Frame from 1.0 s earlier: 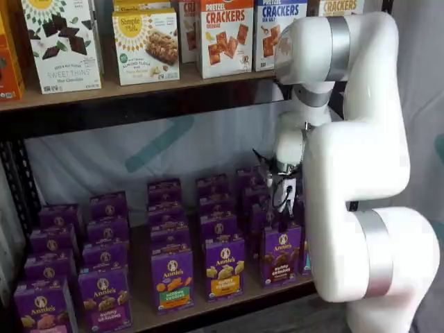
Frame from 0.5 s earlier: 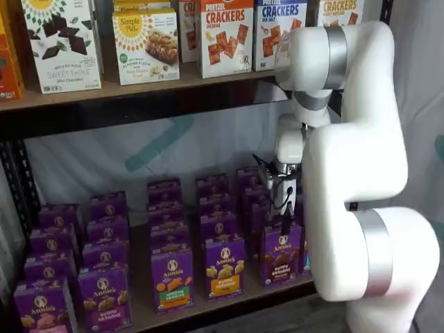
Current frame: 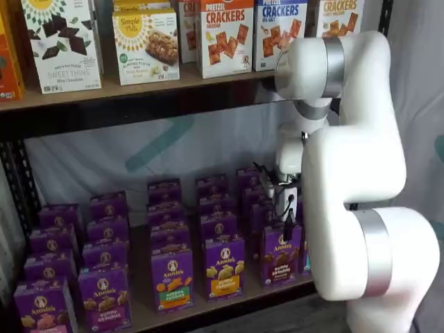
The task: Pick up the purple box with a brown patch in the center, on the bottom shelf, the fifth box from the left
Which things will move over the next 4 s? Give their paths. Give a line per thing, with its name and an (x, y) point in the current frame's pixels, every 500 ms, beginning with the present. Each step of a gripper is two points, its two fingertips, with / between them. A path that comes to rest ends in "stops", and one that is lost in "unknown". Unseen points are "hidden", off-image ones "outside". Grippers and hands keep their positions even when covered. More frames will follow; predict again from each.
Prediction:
robot gripper: (287, 241)/(279, 227) (287, 247)/(278, 233) (285, 252)/(278, 238) (284, 253)/(278, 241) (282, 252)/(278, 243) (281, 251)/(278, 244) (280, 250)/(277, 243) (279, 249)/(276, 242) (283, 249)/(280, 242)

